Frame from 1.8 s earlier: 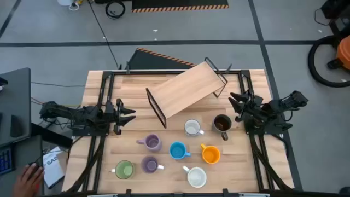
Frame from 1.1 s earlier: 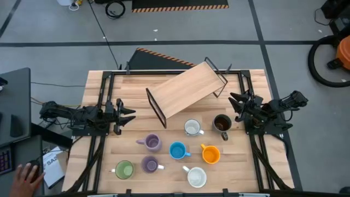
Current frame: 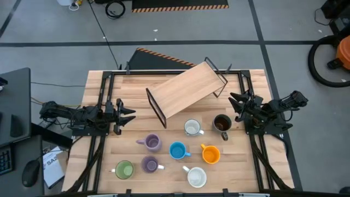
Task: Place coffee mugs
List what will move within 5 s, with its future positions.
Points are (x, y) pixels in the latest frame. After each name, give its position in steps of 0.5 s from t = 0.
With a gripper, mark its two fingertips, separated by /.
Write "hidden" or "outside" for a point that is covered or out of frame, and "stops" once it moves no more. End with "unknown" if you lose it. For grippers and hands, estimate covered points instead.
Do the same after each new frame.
robot's left gripper: (136, 112)/(136, 116) (136, 112)/(136, 116) (136, 112)/(135, 116) (130, 114)/(128, 119) (128, 109)/(127, 114) (130, 102)/(129, 107) (134, 102)/(135, 107) (132, 99)/(133, 103) stops
robot's right gripper: (228, 97)/(230, 93) (228, 97)/(230, 93) (229, 97)/(231, 92) (228, 97)/(228, 94) (220, 105)/(221, 101) (212, 113)/(214, 108) (214, 124)/(215, 118) (219, 131)/(220, 123) (220, 134)/(222, 126) (224, 133)/(224, 127) (224, 131)/(224, 129)

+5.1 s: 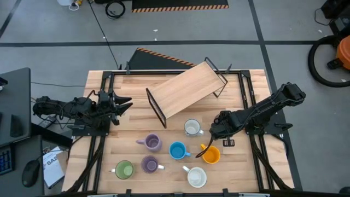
robot's right gripper: (224, 131)/(224, 129) (226, 123)/(226, 121) (221, 107)/(221, 106) (218, 95)/(218, 93) (208, 87)/(208, 85) (208, 87)/(208, 86) (211, 89)/(210, 87) (210, 87)/(211, 82) (208, 82)/(208, 74) (216, 75)/(219, 68) (224, 85)/(228, 78)

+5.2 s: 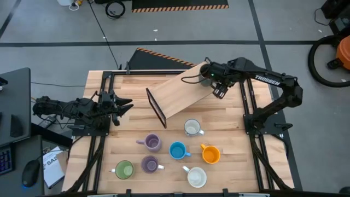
robot's right gripper: (221, 88)/(225, 81) (209, 94)/(213, 88) (197, 89)/(200, 83) (204, 87)/(205, 79) (213, 83)/(212, 75) (211, 82)/(210, 79) (210, 83)/(210, 81) (212, 81)/(213, 79) (209, 82)/(210, 80) (208, 77)/(211, 72) (214, 80)/(214, 73)

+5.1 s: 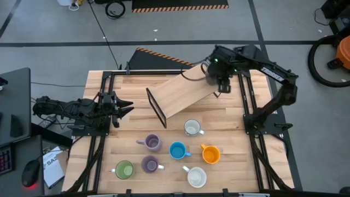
dark gray mug: (213, 74) (213, 74) (213, 74) (213, 73) (212, 72) (208, 67) (206, 63) stops
robot's right gripper: (217, 83)/(217, 75) (226, 82)/(224, 75) (224, 80)/(221, 74) (220, 81)/(219, 78) (218, 81)/(217, 79) (213, 77)/(212, 75) (210, 72)/(209, 70) stops

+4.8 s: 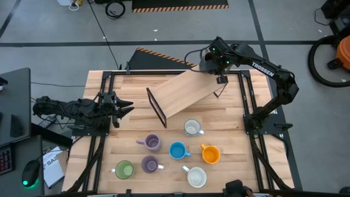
robot's right gripper: (212, 72)/(211, 69) (210, 72)/(209, 68) (208, 72)/(207, 67) (207, 69)/(207, 64) (207, 71)/(206, 65) (209, 69)/(210, 62) (203, 80)/(203, 74) (199, 99)/(199, 93) (198, 117)/(197, 110) (199, 129)/(195, 123) (200, 129)/(196, 125)

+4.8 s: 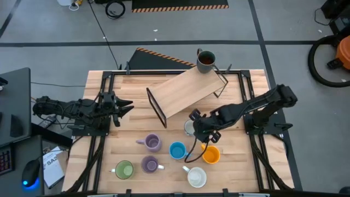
white mug with blue pattern: (192, 127) (192, 127) (192, 127) (194, 127) (195, 127) hidden (209, 109) (213, 95) (217, 85) (220, 82) (219, 80)
robot's right gripper: (199, 131)/(195, 126) (203, 128)/(198, 125) (202, 129)/(198, 127) (201, 132)/(200, 131) (204, 130)/(203, 130) (211, 124)/(210, 123) (217, 114)/(216, 113) (221, 101)/(221, 100) (224, 92)/(223, 91) (227, 86)/(226, 85) (226, 84)/(226, 83)

